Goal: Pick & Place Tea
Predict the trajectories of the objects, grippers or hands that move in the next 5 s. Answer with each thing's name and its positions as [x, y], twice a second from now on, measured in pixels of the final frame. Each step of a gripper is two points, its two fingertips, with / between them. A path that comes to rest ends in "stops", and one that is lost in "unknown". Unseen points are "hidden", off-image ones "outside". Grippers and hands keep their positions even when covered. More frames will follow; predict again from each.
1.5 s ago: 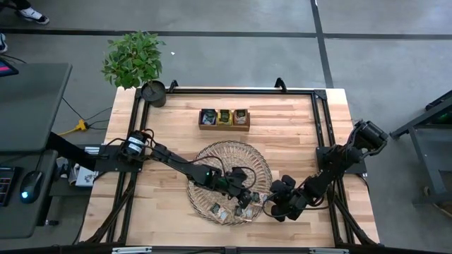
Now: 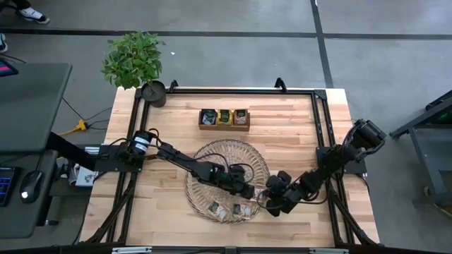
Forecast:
grey tea bag: [257, 195] [257, 194] [256, 194] [256, 194] [257, 194] [256, 188] [253, 163] [245, 131] [239, 115] stops
robot's left gripper: [246, 191]/[251, 193] [248, 191]/[253, 193] [249, 193]/[254, 194] [252, 193]/[252, 193] [252, 193]/[252, 193] [253, 189]/[253, 189] [252, 166]/[252, 166] [244, 125]/[244, 125] [236, 110]/[236, 110] stops
robot's right gripper: [264, 194]/[264, 194] [264, 194]/[264, 194] [264, 193]/[264, 193] [264, 193]/[264, 193] [264, 195]/[264, 195] [270, 194]/[270, 194] [287, 197]/[287, 197] [288, 196]/[288, 196] [283, 187]/[283, 187] [281, 180]/[281, 180] [280, 179]/[280, 179]

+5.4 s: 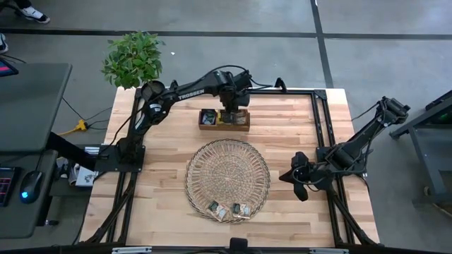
robot's left gripper: [236, 110]/[236, 110] [236, 109]/[235, 113] [237, 117]/[237, 118] [243, 142]/[243, 142] [246, 169]/[246, 169] [247, 192]/[247, 192] [240, 209]/[240, 209] [232, 208]/[232, 208] [236, 206]/[236, 206] stops
robot's right gripper: [280, 179]/[280, 179] [280, 180]/[280, 180] [281, 180]/[281, 180] [281, 184]/[281, 184] [281, 189]/[281, 189] [281, 194]/[281, 194] [267, 209]/[267, 209] [255, 218]/[255, 218] [250, 215]/[250, 215] stops

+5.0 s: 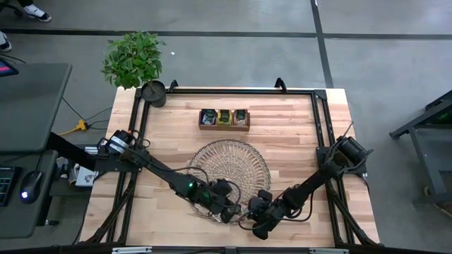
grey tea bag: [242, 210] [242, 210] [242, 210] [242, 210] [243, 210] [244, 207] [244, 186] [243, 148] [239, 123] [238, 114] [239, 115]
robot's left gripper: [235, 204]/[235, 204] [230, 202]/[235, 206] [238, 208]/[244, 211] [237, 208]/[240, 209] [239, 209]/[239, 209] [241, 208]/[241, 208] [246, 186]/[246, 186] [241, 145]/[241, 145] [236, 118]/[236, 118] [232, 111]/[232, 111] [238, 107]/[238, 107]
robot's right gripper: [250, 217]/[250, 217] [250, 217]/[250, 217] [250, 217]/[250, 217] [250, 217]/[250, 217] [251, 218]/[251, 218] [260, 212]/[260, 212] [279, 202]/[279, 202] [286, 199]/[286, 199] [280, 195]/[280, 195] [269, 182]/[269, 182] [267, 177]/[267, 177]

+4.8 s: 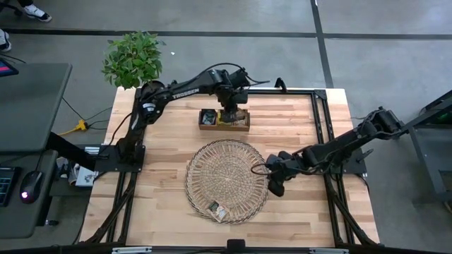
robot's left gripper: [236, 110]/[236, 110] [237, 109]/[237, 109] [237, 109]/[237, 109] [238, 107]/[238, 111] [236, 113]/[236, 114] [239, 126]/[239, 126] [251, 162]/[251, 162] [240, 194]/[240, 194] [211, 200]/[211, 200] [200, 210]/[200, 210] [202, 208]/[202, 208]
robot's right gripper: [268, 178]/[268, 178] [267, 177]/[267, 177] [267, 176]/[267, 176] [267, 176]/[267, 176] [267, 177]/[267, 177] [268, 183]/[268, 183] [277, 198]/[277, 198] [286, 213]/[286, 213] [260, 217]/[260, 217] [231, 222]/[231, 222] [224, 215]/[224, 215]

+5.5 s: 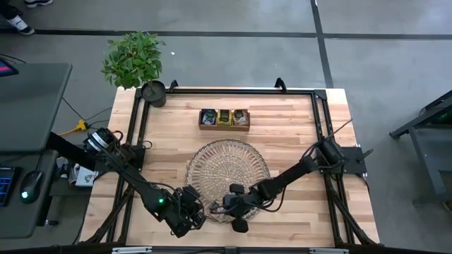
grey tea bag: [217, 210] [218, 210] hidden hidden [221, 212] [222, 209] [224, 210] [224, 210] [225, 210] [227, 208] [231, 192]
robot's left gripper: [203, 207]/[203, 207] [209, 206]/[209, 206] [209, 212]/[215, 216] [215, 215]/[218, 217] [216, 214]/[216, 214] [219, 216]/[219, 216] [217, 217]/[217, 217] [219, 216]/[219, 216] [219, 216]/[219, 216] [219, 208]/[220, 209] [212, 186]/[212, 187]
robot's right gripper: [226, 215]/[226, 215] [228, 215]/[228, 215] [229, 216]/[229, 216] [229, 216]/[229, 216] [231, 219]/[231, 219] [230, 214]/[230, 212] [231, 215]/[229, 208] [226, 213]/[225, 206] [226, 209]/[226, 208] [228, 207]/[228, 207] [231, 205]/[231, 205]

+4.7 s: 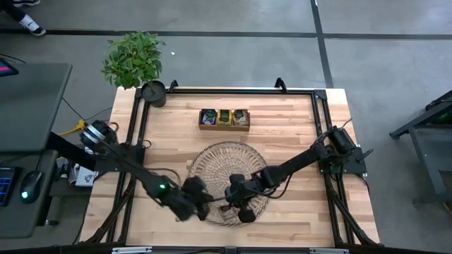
grey tea bag: [228, 207] [233, 182] [235, 160] [238, 142] [240, 124] [241, 117] [242, 118] stops
robot's left gripper: [213, 199]/[214, 200] [215, 176]/[215, 177] [200, 147]/[200, 148] [189, 142]/[189, 143] [180, 135]/[180, 137] stops
robot's right gripper: [230, 206]/[230, 206] [230, 194]/[230, 194] [240, 159]/[240, 159] [238, 134]/[238, 134] [243, 113]/[243, 113] [242, 114]/[242, 114] [245, 113]/[245, 113] [247, 114]/[247, 114] [248, 113]/[248, 113] [247, 113]/[247, 112] [247, 117]/[247, 116]

